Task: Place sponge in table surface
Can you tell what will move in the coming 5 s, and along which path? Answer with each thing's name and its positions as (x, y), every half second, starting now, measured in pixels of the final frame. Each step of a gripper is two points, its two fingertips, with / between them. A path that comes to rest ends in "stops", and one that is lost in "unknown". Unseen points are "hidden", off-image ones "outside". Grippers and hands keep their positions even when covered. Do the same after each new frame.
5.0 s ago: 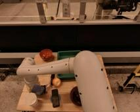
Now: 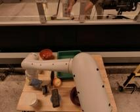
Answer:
robot's right gripper: (33, 81)/(30, 82) (33, 81)/(31, 82) (34, 81)/(31, 83) (34, 80)/(31, 83) (36, 80)/(31, 83) (36, 80)/(31, 83) (36, 78)/(25, 89) (35, 78)/(24, 90) (33, 79)/(23, 91) (33, 77)/(23, 90) (33, 77)/(23, 90)

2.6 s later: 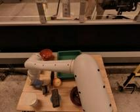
robot's right gripper: (36, 79)/(29, 85) (36, 78)/(25, 89) (35, 78)/(24, 90) (33, 78)/(23, 91) (32, 77)/(23, 90) stops

